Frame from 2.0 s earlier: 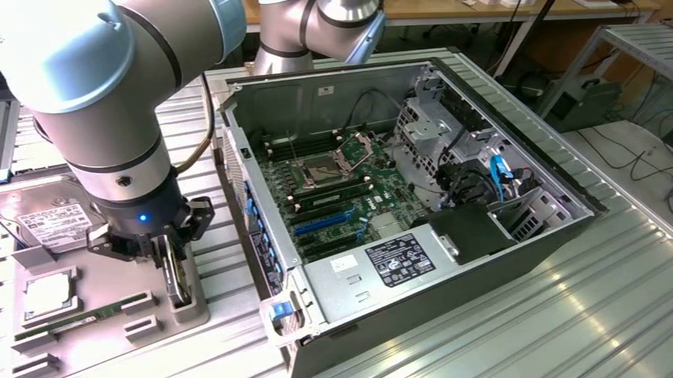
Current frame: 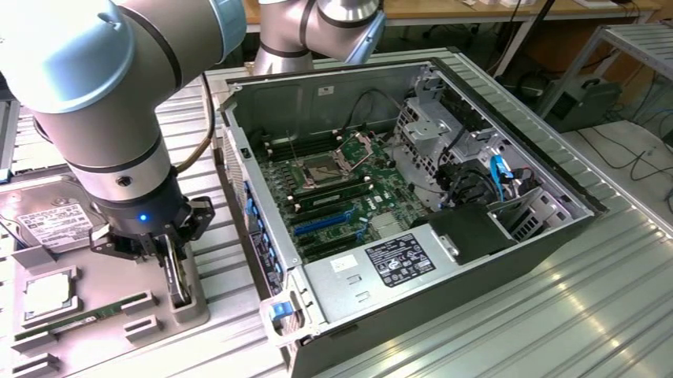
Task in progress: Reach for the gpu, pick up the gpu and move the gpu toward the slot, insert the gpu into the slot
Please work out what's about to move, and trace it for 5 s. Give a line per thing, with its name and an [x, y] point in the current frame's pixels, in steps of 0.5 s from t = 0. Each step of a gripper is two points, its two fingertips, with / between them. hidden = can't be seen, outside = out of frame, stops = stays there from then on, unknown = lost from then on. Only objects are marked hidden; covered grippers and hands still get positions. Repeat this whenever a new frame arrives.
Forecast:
graphics card: [175, 269] [173, 267] [172, 265] [171, 263] [169, 260] [168, 258] [166, 255] [165, 252] [164, 249] [163, 247] [161, 244]
gripper: [179, 255]/[165, 259] [179, 254]/[165, 259] [178, 251]/[163, 256] [176, 248]/[161, 252] [176, 247]/[161, 251] [175, 245]/[160, 250] [174, 242]/[159, 247] [173, 240]/[158, 244] [173, 238]/[157, 243] [171, 235]/[156, 240] [170, 233]/[154, 237]

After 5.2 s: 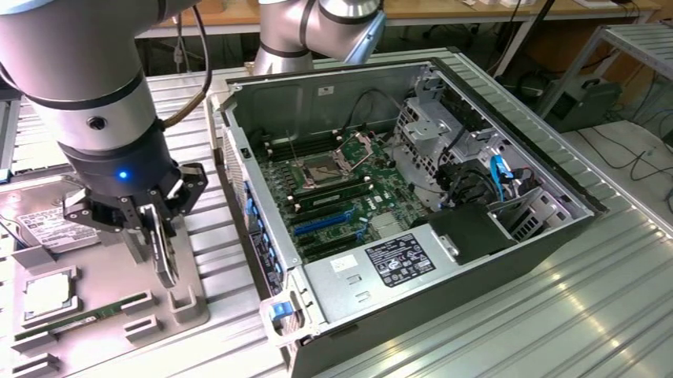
graphics card: [161, 243] [159, 239] [157, 236] [156, 234] [155, 232] [154, 230] [153, 228] [152, 227] [151, 225] stops
gripper: [170, 231]/[153, 236] [168, 227]/[152, 232] [167, 225]/[151, 230] [167, 223]/[150, 228] [166, 221]/[149, 226] [165, 220]/[148, 224] [165, 218]/[147, 223] [164, 216]/[147, 221] stops

